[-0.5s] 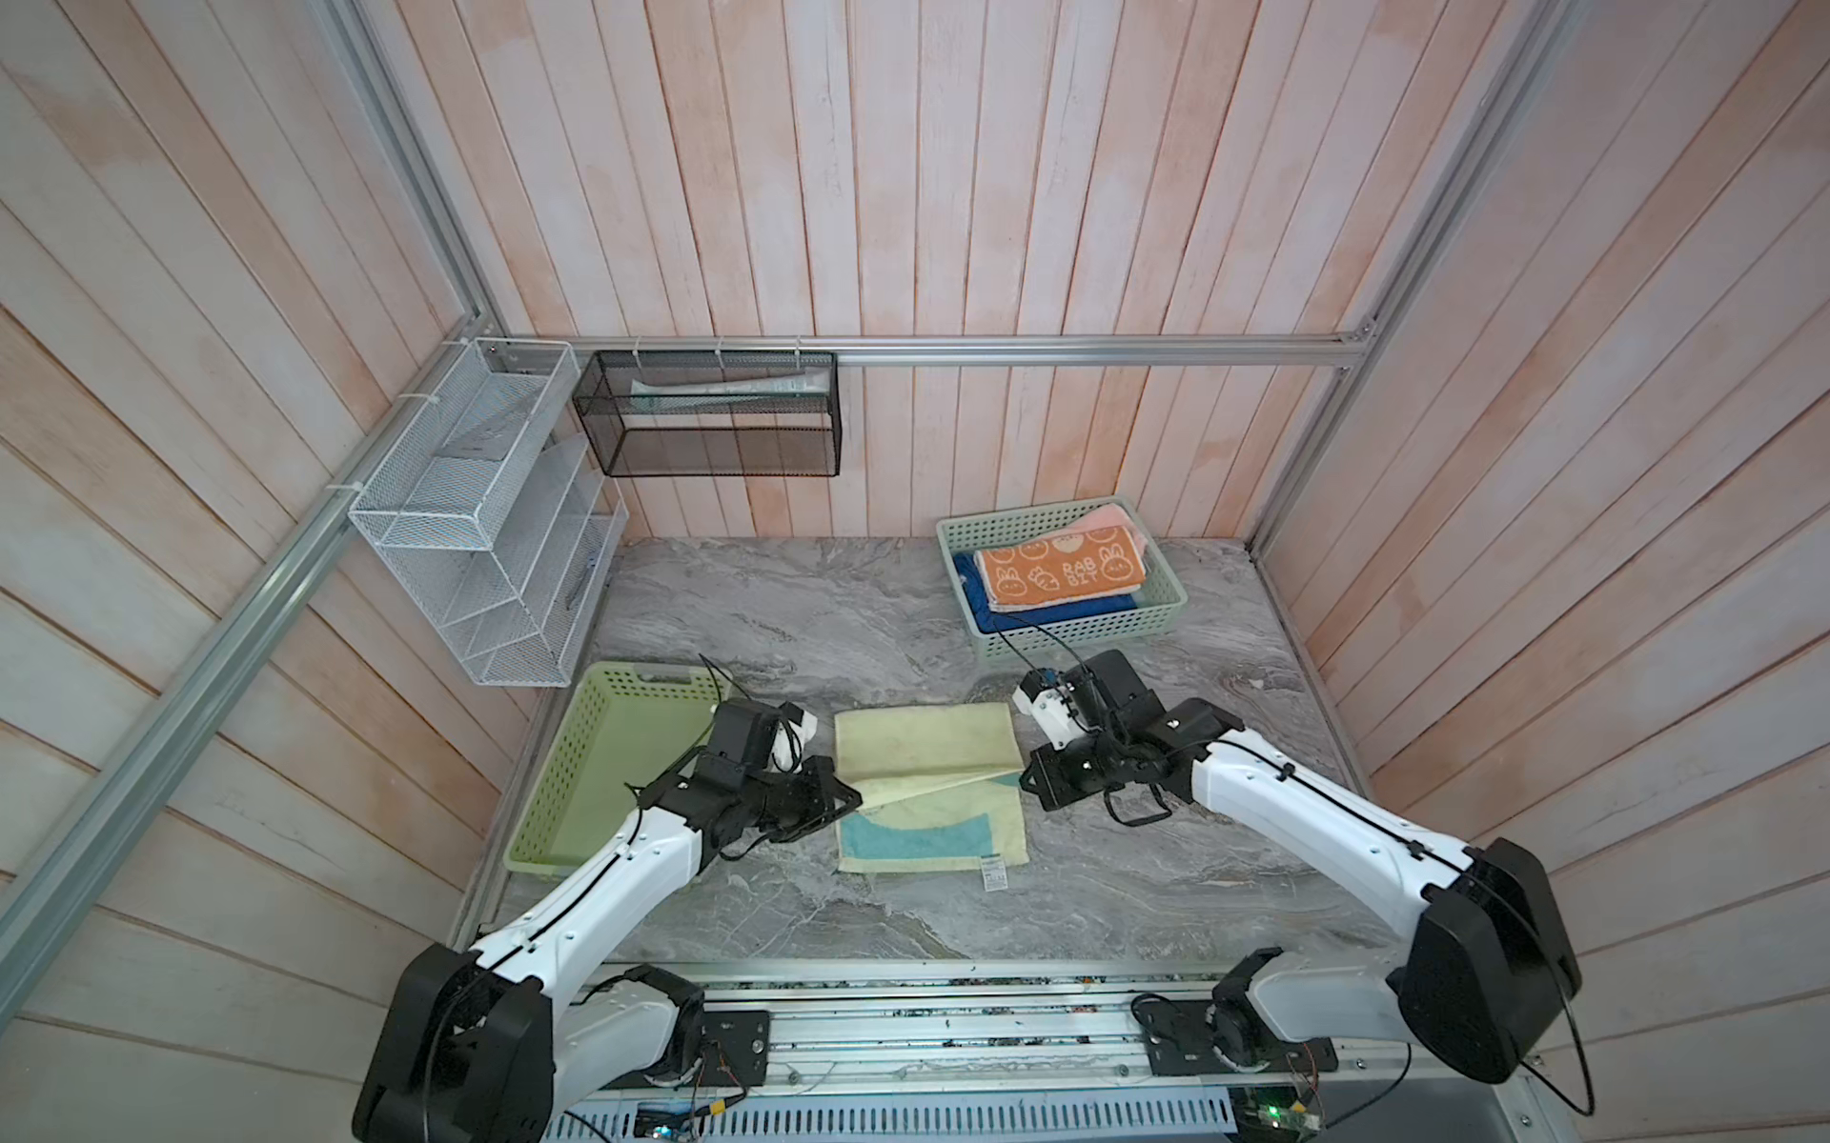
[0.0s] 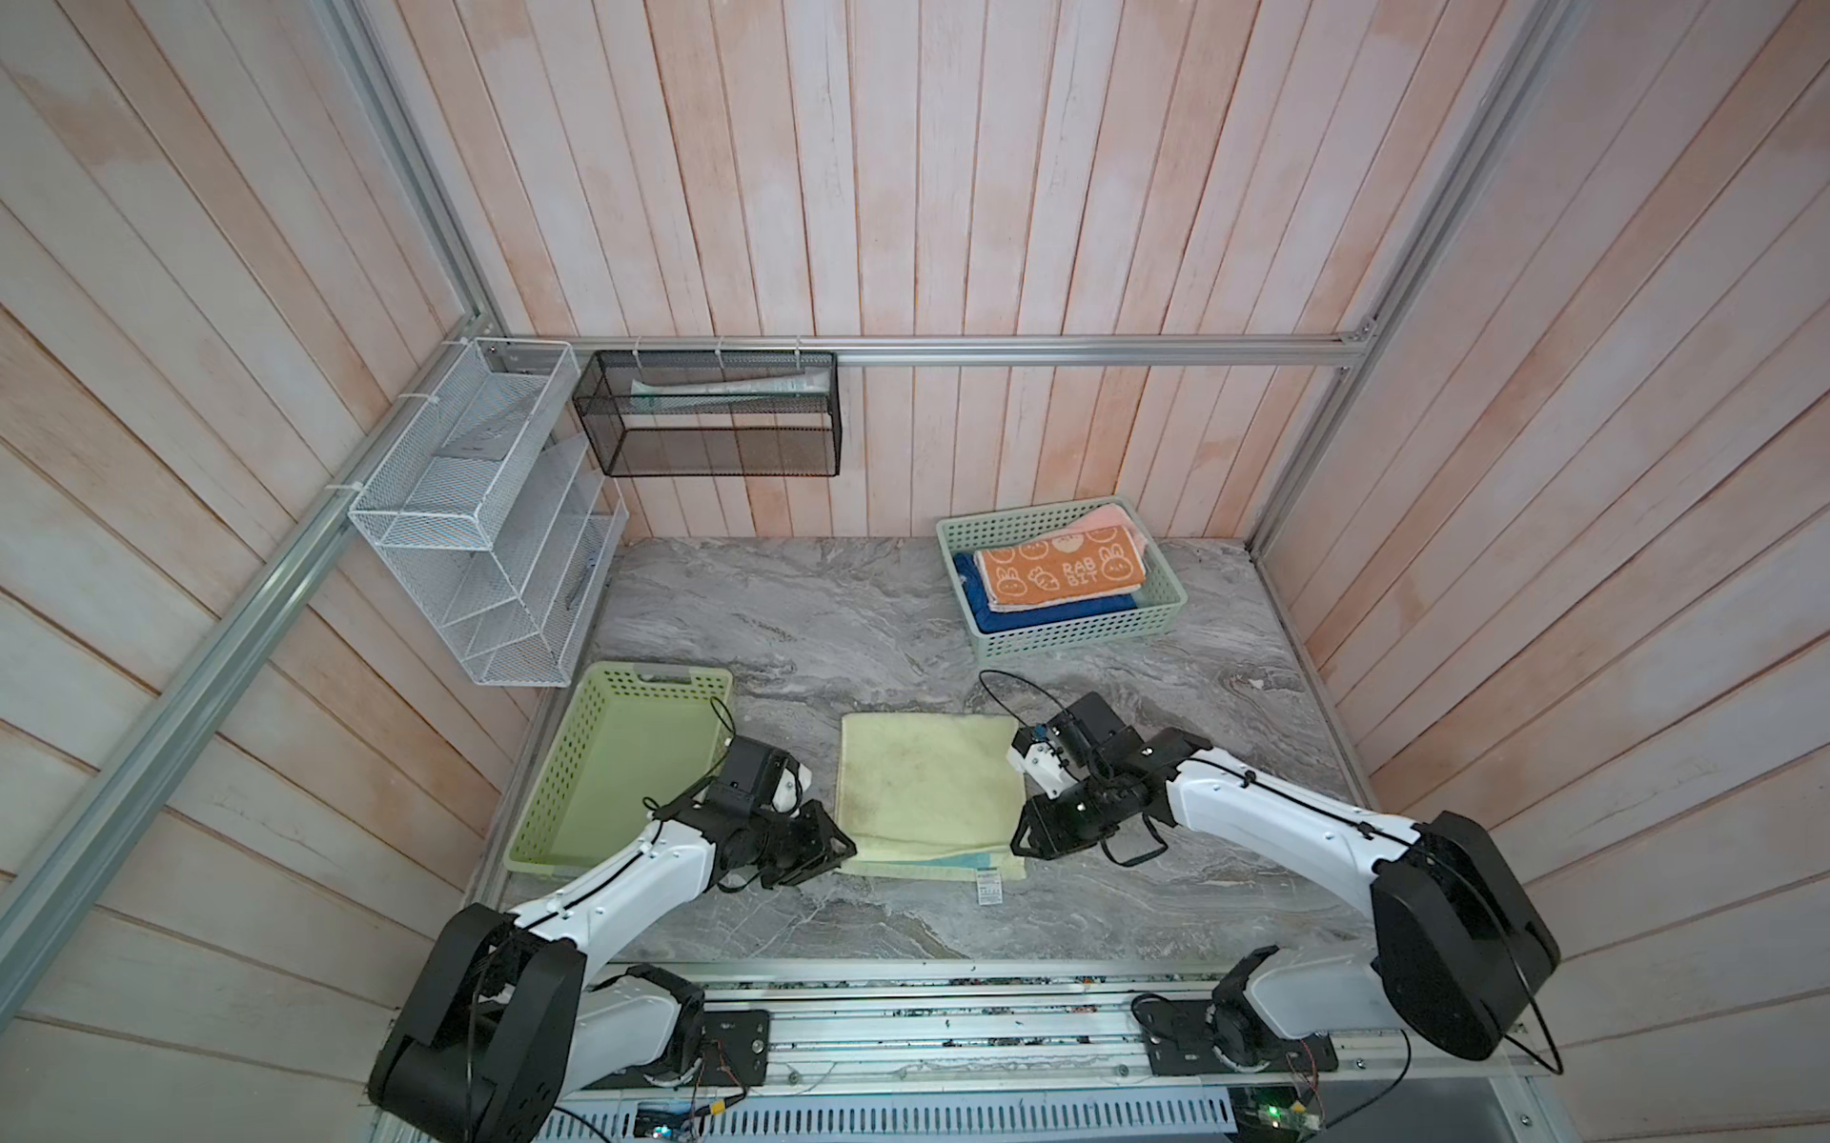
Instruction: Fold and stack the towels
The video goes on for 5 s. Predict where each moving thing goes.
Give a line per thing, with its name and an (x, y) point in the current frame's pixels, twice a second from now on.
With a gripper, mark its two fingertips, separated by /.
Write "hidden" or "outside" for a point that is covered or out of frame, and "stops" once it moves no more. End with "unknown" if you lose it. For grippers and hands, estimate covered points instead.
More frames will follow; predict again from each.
robot's left gripper: (840, 859)/(854, 850) (833, 843)/(851, 832) (843, 773)/(865, 761) (835, 738)/(858, 724) (858, 722)/(863, 719) (864, 685)/(864, 685) (859, 740)/(865, 737) (837, 778)/(853, 771) (845, 790)/(859, 780) (861, 757)/(862, 757) (848, 806)/(859, 800)
robot's right gripper: (1012, 848)/(1027, 844) (1011, 840)/(1028, 837) (1023, 756)/(1041, 760) (1010, 724)/(1027, 730) (1006, 714)/(1009, 715) (1020, 674)/(1020, 674) (1022, 747)/(1026, 746) (1031, 779)/(1047, 779) (1014, 792)/(1032, 794) (1019, 775)/(1020, 775) (1034, 805)/(1041, 805)

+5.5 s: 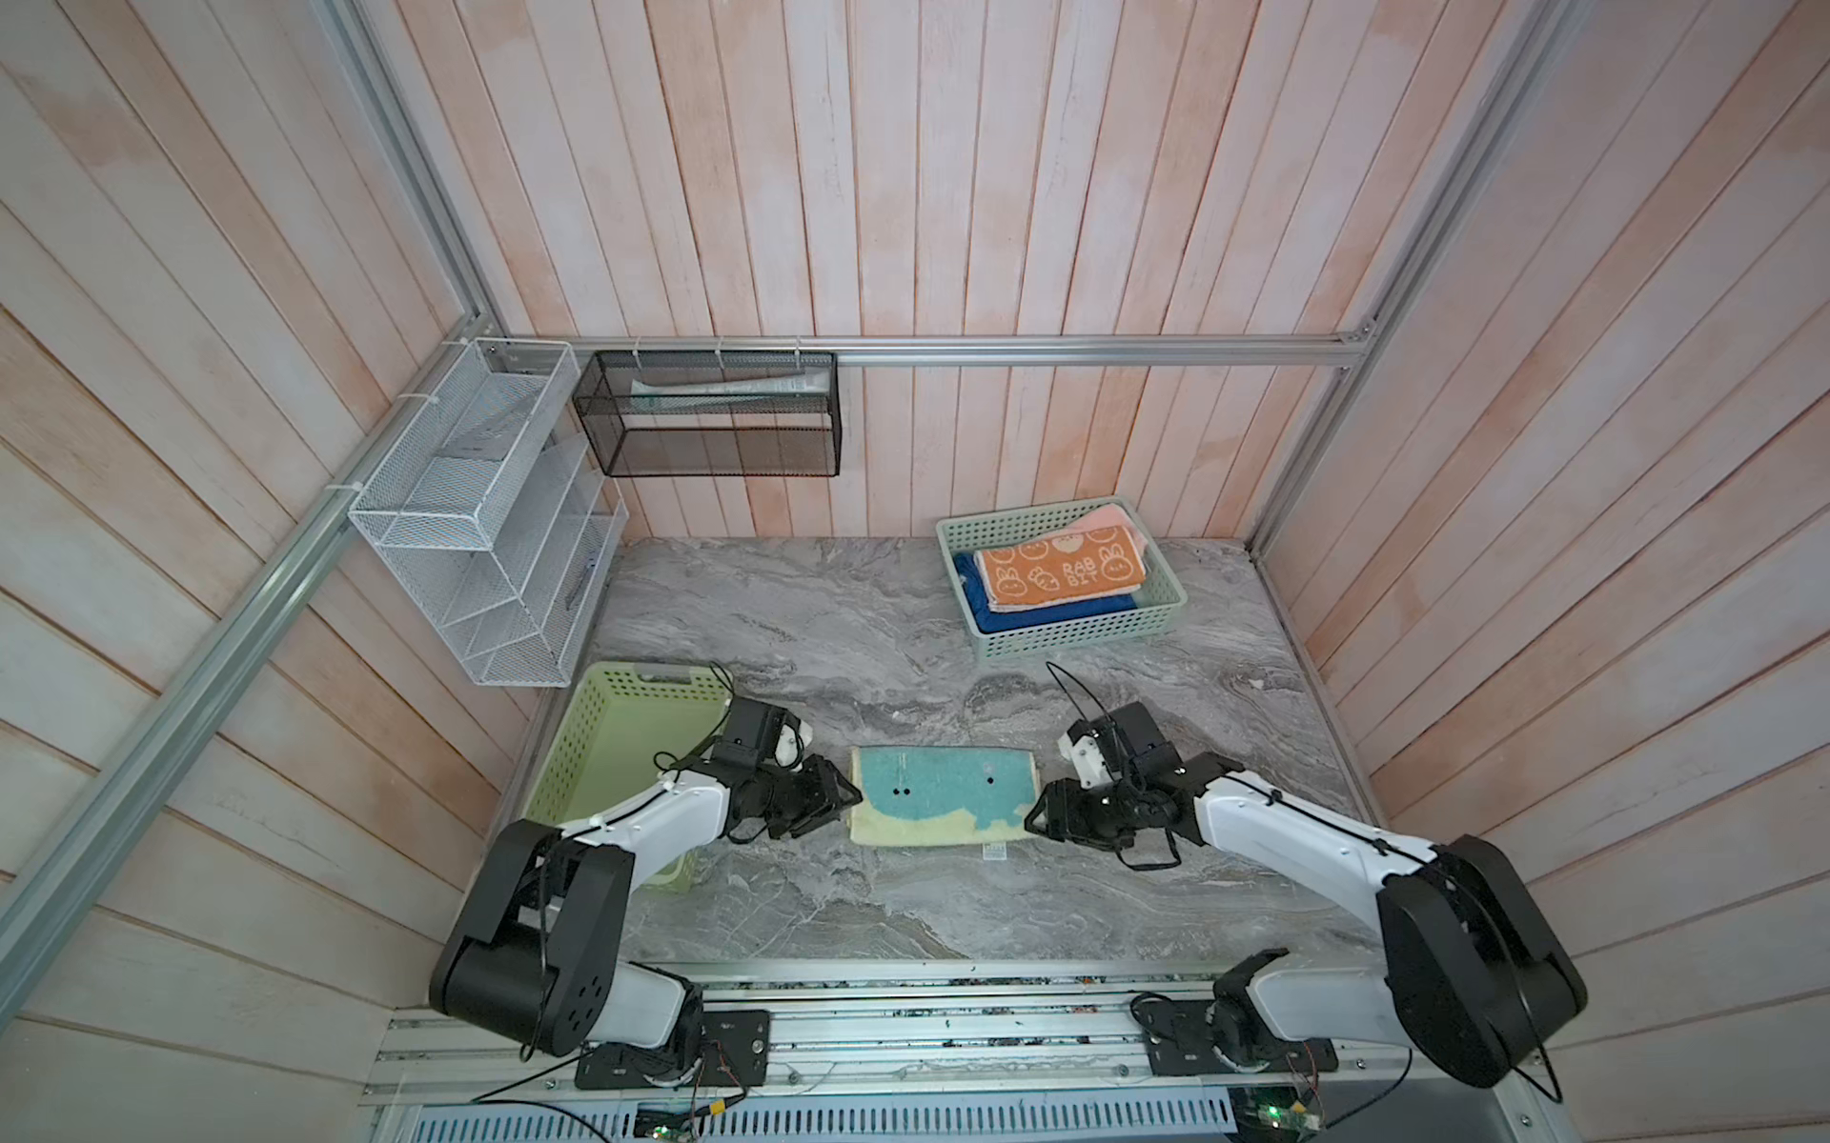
yellow and teal towel: (944, 794) (944, 794) (934, 692) (972, 581) (1039, 558) (1053, 555) stops
robot's left gripper: (840, 812)/(861, 798) (864, 824)/(881, 810) (855, 812)/(874, 798) (851, 779)/(872, 766) (850, 771)/(870, 757) (849, 760)/(870, 748) (790, 644)/(830, 643) (673, 666)/(751, 659) (635, 732)/(706, 713) (650, 709)/(717, 698) (671, 691)/(737, 686)
robot's right gripper: (1027, 822)/(1058, 829) (1004, 796)/(1020, 801) (970, 696)/(971, 696) (1008, 493)/(1009, 493) (1099, 542)/(1101, 542) (1103, 532)/(1136, 528) (1099, 545)/(1140, 535) (1184, 678)/(1264, 685) (1184, 719)/(1256, 732) (1171, 697)/(1241, 703) (1172, 682)/(1241, 689)

